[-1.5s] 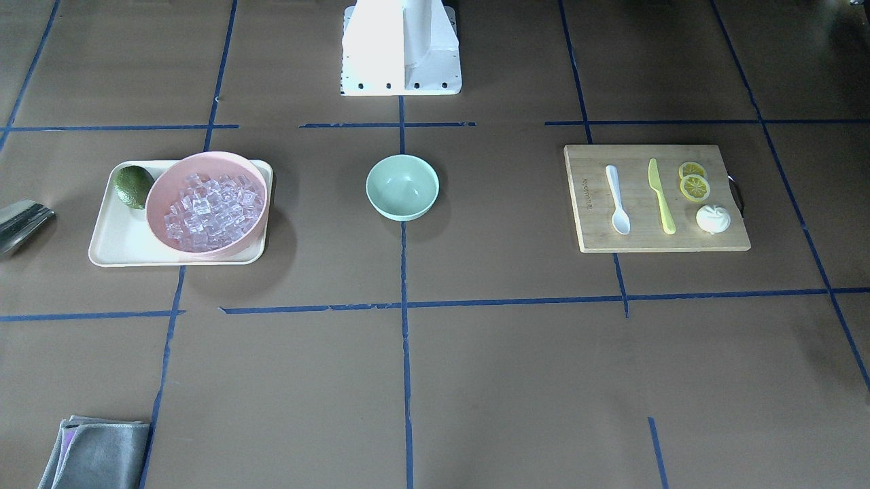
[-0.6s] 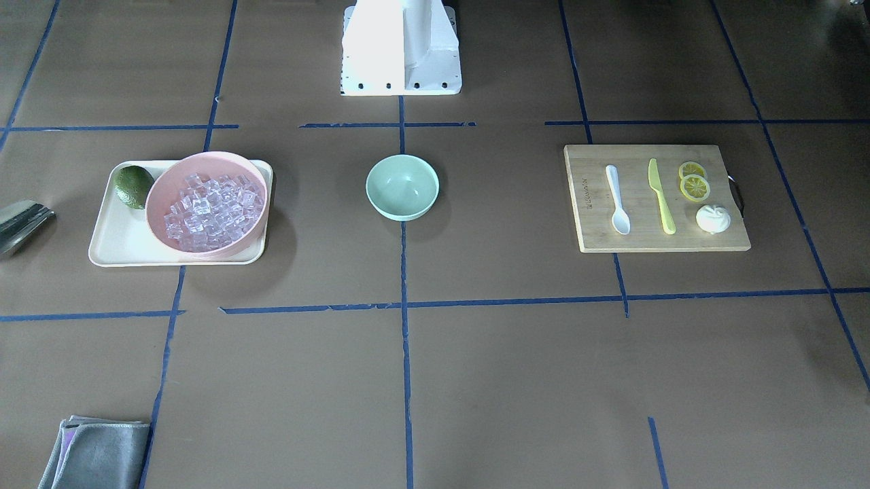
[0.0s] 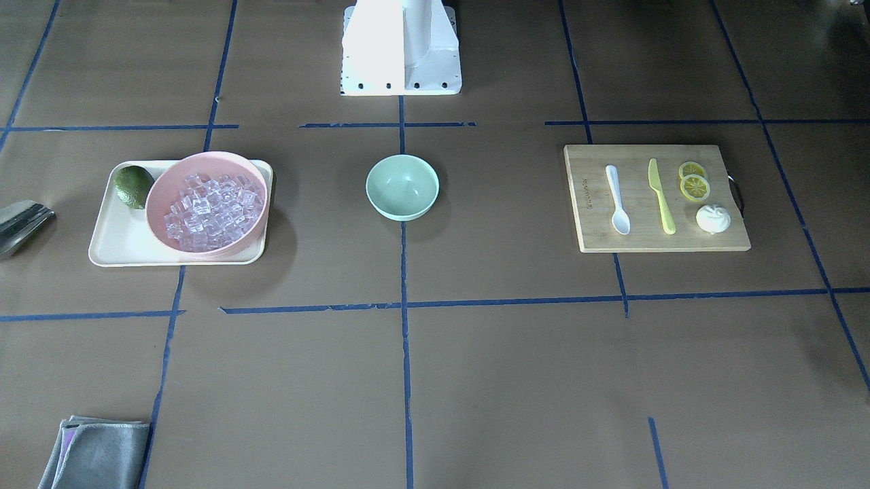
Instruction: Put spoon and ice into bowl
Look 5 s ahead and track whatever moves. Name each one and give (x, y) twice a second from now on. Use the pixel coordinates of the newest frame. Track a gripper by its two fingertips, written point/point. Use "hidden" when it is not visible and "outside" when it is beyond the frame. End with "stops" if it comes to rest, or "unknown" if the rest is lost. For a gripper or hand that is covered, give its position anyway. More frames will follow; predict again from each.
robot's left gripper: outside outside outside/(819, 179) (762, 184)/(713, 182) (687, 189)/(642, 189) (651, 192)/(608, 191) (644, 199)/(603, 198) (643, 205)/(603, 203) (638, 204)/(602, 203) (632, 204)/(606, 203) (622, 203)/(615, 203)

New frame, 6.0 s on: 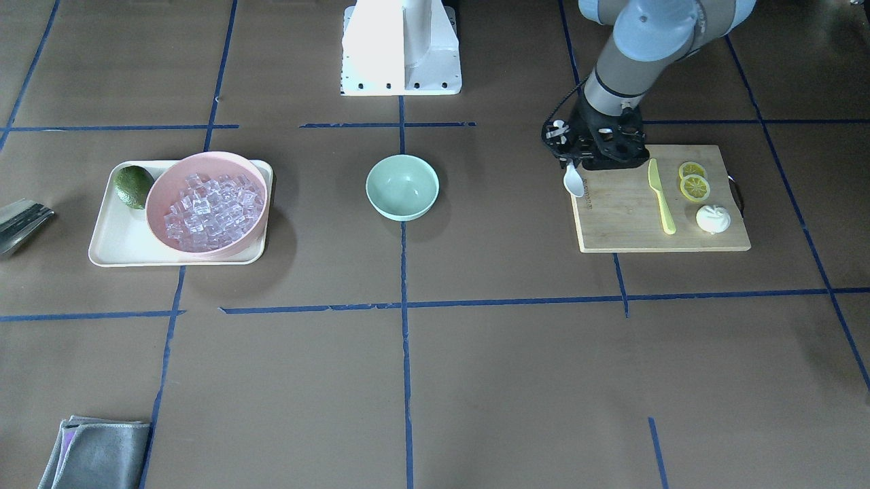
white plastic spoon: (568, 162) (505, 151) (441, 141) (415, 153) (401, 173) stops
robot's left gripper: (574, 166)/(566, 166) (491, 145)/(484, 145) (440, 138)/(433, 139) (416, 155)/(409, 156) (407, 164)/(400, 164) (423, 163)/(380, 164) (462, 153)/(414, 154) (535, 130)/(485, 128) (571, 118)/(520, 114) stops
robot's right gripper: outside outside (65, 167)/(10, 171) (124, 159)/(69, 166) (161, 157)/(106, 165) (185, 161)/(131, 168) (207, 170)/(153, 176) (219, 185)/(166, 190) (224, 196)/(175, 199) (224, 203)/(180, 206) (221, 205)/(183, 208)

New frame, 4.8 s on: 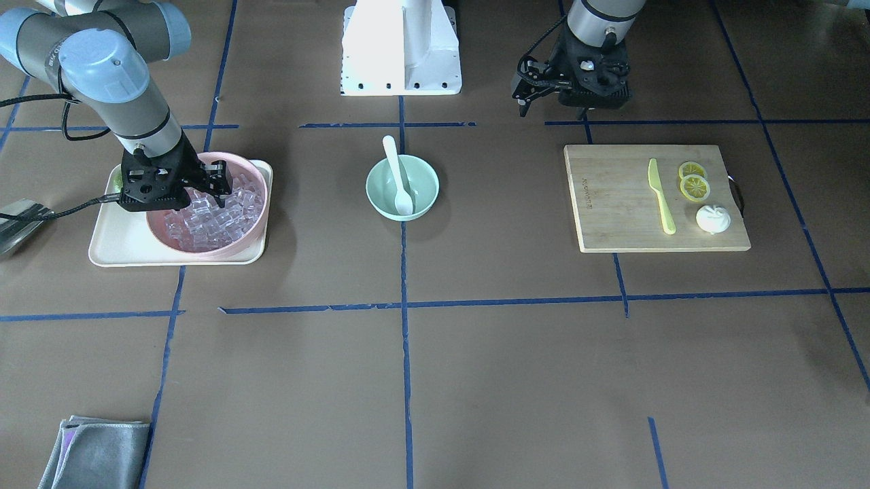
clear ice cube: (200, 206) (199, 201) (199, 196) (246, 189) (309, 181) (371, 174) (400, 193) (404, 208) stops
robot's left gripper: (575, 117)/(524, 114) (575, 117)/(524, 114) (577, 117)/(525, 113) (622, 126)/(569, 121) (735, 140)/(677, 133) (827, 129)/(766, 118) outside/(835, 138) outside/(869, 141) outside outside outside
robot's right gripper: (222, 205)/(181, 207) (217, 206)/(189, 208) (208, 201)/(193, 203) (249, 182)/(233, 184) (322, 168)/(307, 170) (391, 175)/(376, 176) (411, 175)/(386, 178) (397, 168)/(343, 174) (250, 186)/(186, 196) (39, 205)/outside outside

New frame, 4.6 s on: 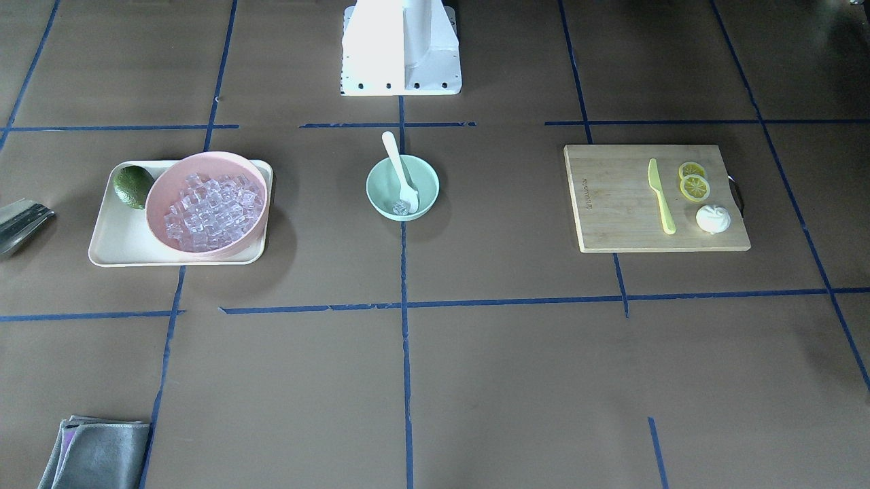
robot's right gripper: (0, 203)/outside outside outside outside outside outside outside outside stops

